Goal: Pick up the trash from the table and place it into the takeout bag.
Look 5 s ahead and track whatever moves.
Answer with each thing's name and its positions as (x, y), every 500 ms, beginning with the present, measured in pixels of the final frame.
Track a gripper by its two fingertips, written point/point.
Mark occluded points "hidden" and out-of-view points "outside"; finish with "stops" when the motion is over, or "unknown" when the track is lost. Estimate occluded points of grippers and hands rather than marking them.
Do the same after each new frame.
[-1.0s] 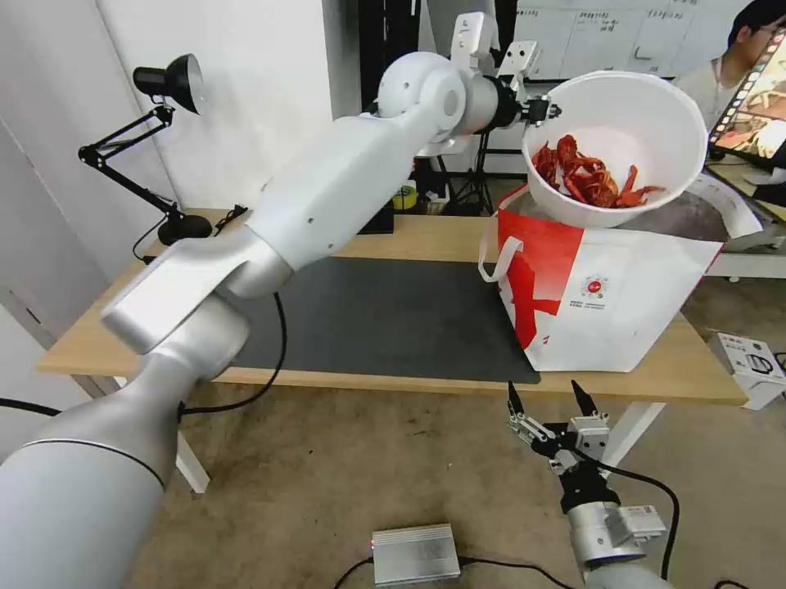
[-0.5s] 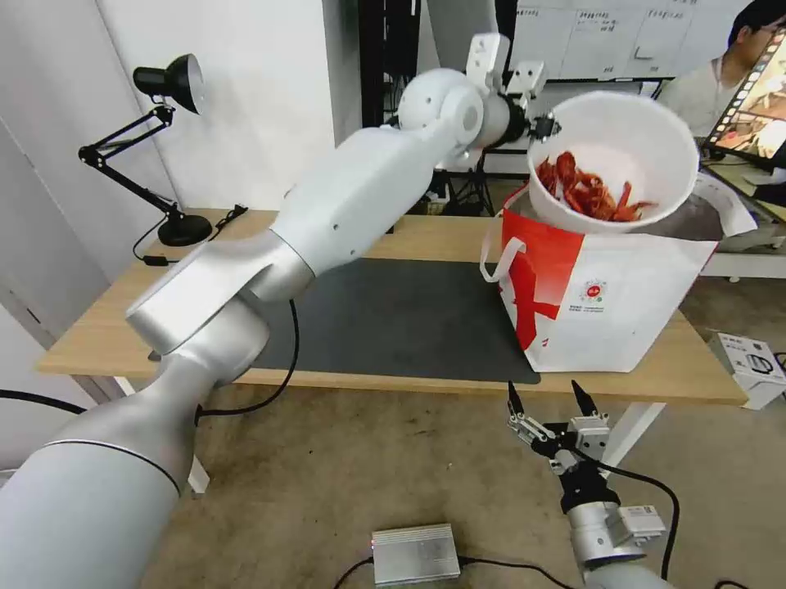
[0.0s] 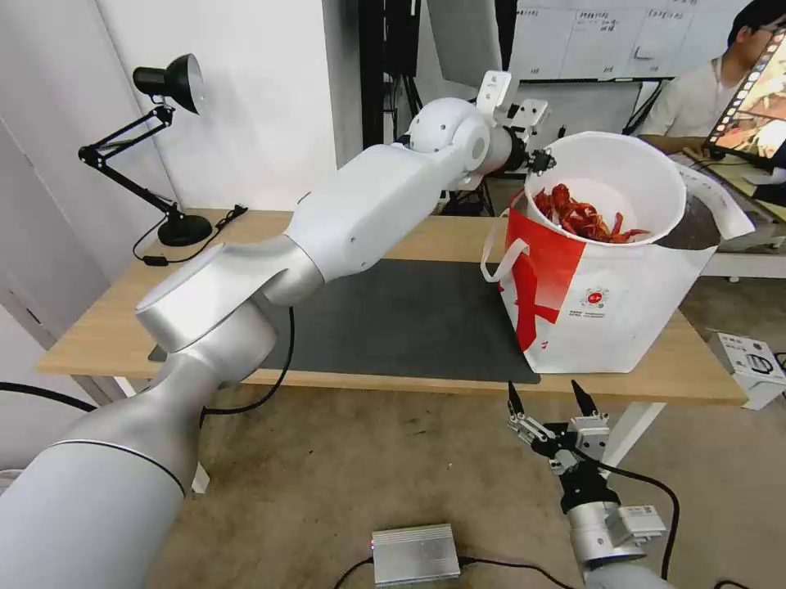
white plastic bowl with crayfish shells: (603, 198) (597, 215) (590, 218) (583, 221) hidden hidden hidden hidden hidden hidden hidden
robot's left gripper: (553, 165)/(554, 165) (545, 173)/(554, 176) (529, 171)/(566, 183) (526, 167)/(575, 184) (530, 162)/(580, 177) (531, 163)/(582, 177) (496, 145)/(546, 157) (460, 135)/(507, 149) (409, 180)/(453, 195) (376, 205)/(422, 218) (328, 241)/(376, 253)

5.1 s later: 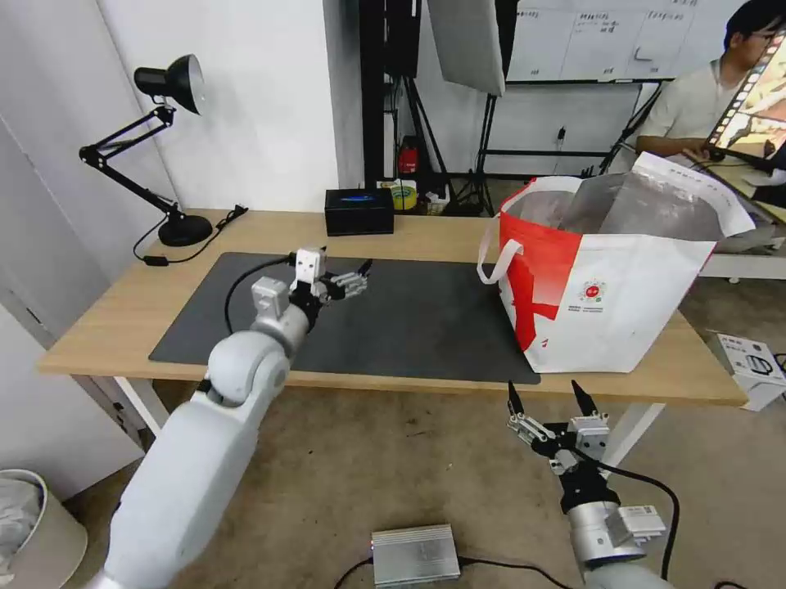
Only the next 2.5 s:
robot's left gripper: (324, 247)/(372, 259) (286, 280)/(337, 289) (261, 321)/(315, 331) (258, 338)/(313, 346) (253, 349)/(309, 358) (257, 352)/(312, 361)

